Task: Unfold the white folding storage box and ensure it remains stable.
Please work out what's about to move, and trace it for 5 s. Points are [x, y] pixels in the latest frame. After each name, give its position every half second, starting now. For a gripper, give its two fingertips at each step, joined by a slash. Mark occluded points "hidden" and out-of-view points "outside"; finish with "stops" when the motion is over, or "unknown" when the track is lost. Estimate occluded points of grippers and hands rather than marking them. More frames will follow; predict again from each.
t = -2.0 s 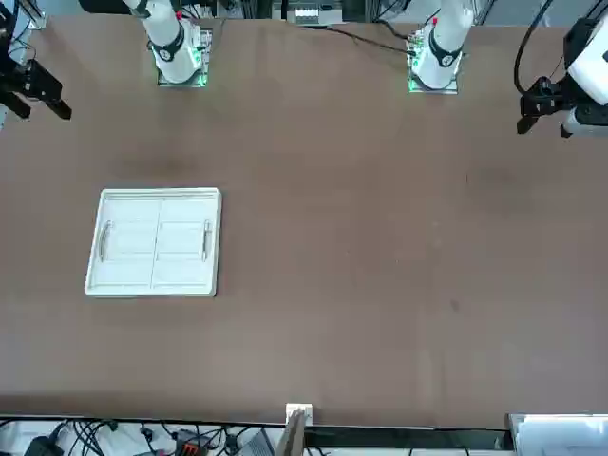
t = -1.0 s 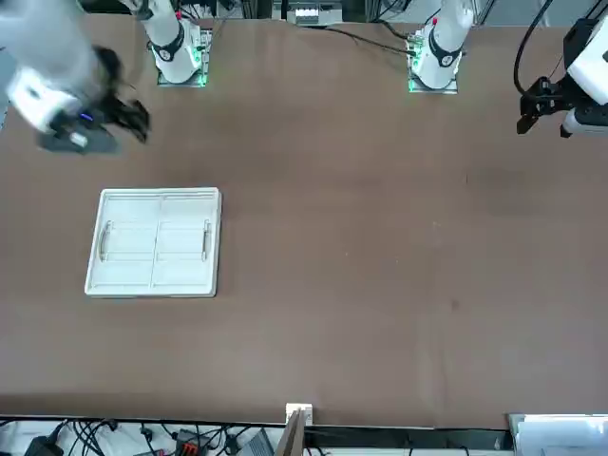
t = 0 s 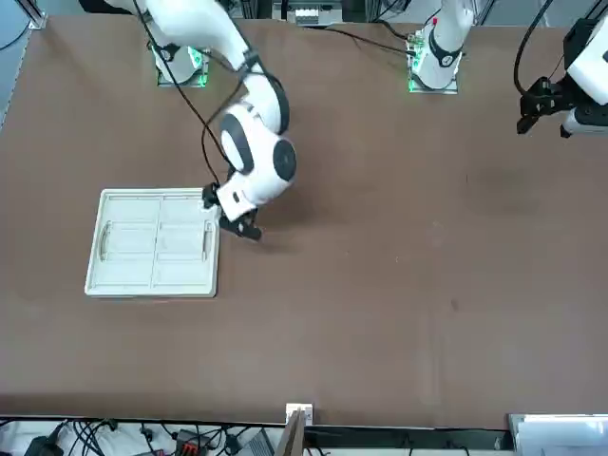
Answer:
left gripper: [206, 206]/[219, 213] [205, 223]/[216, 230] [204, 232]/[215, 238] [202, 234]/[214, 240] [201, 235]/[213, 240] [199, 236]/[212, 240] [199, 236]/[211, 240] [199, 237]/[211, 240] [205, 237]/[208, 238] stops

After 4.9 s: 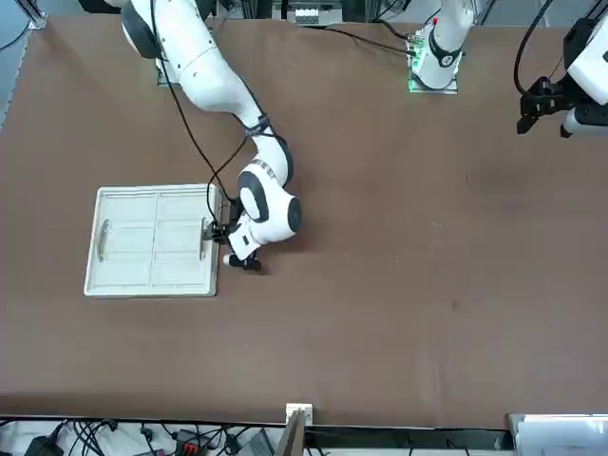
white folding storage box: [154, 241] [153, 239] [150, 238] [146, 237] [143, 237] [141, 237] [140, 236] [138, 234] [135, 232] stops
left gripper: [204, 234]/[206, 237] [201, 232]/[203, 235] [199, 229]/[201, 232] [196, 226]/[198, 230] [195, 227]/[196, 231] [194, 225]/[195, 229] [192, 222]/[193, 226] [191, 220]/[192, 224] [191, 218]/[192, 222] [190, 215]/[191, 219] [190, 213]/[191, 217]

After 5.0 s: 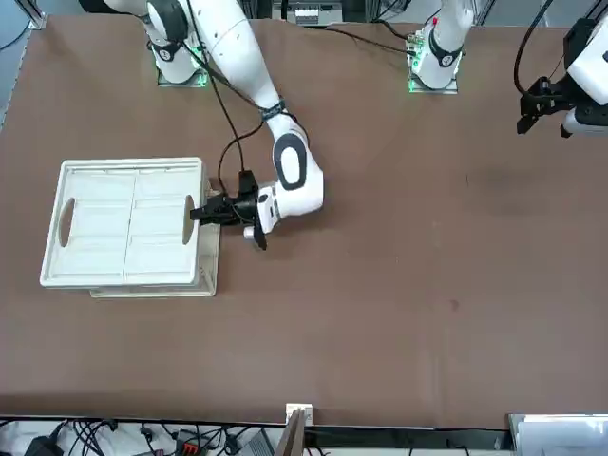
left gripper: [190, 213]/[191, 217] [190, 210]/[191, 214] [188, 212]/[189, 216] [188, 213]/[189, 216] [188, 213]/[189, 217] [189, 213]/[190, 217] [194, 207]/[201, 217] [194, 202]/[204, 214] [189, 195]/[204, 205] [176, 194]/[198, 200] [146, 197]/[176, 201]

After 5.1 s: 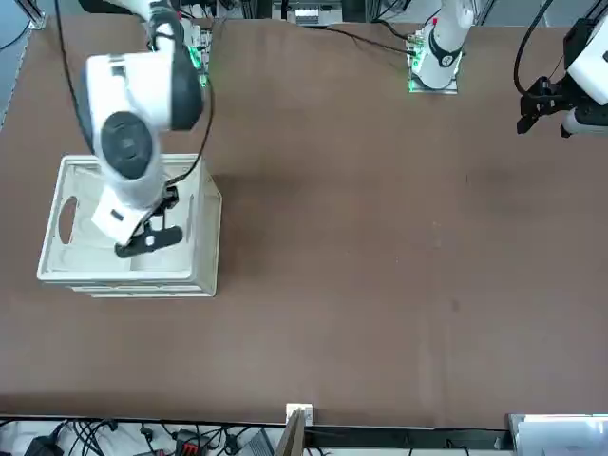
left gripper: [139, 198]/[171, 201] [145, 222]/[154, 225] [161, 234]/[163, 237] [178, 236]/[178, 239] [188, 232]/[188, 235] [187, 229]/[188, 232] [164, 224]/[166, 226] [141, 218]/[143, 219] [118, 214]/[121, 215] [97, 217]/[100, 218] [89, 217]/[92, 218]

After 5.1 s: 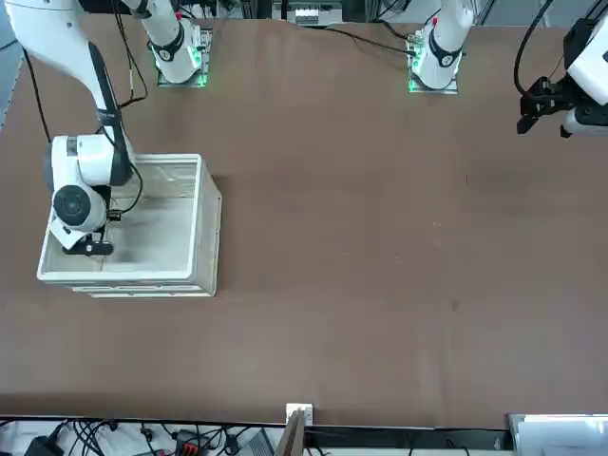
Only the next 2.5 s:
left gripper: [88, 217]/[91, 218] [95, 213]/[97, 214] [97, 197]/[102, 198] [80, 180]/[94, 182] [56, 165]/[83, 167] [32, 149]/[72, 152]

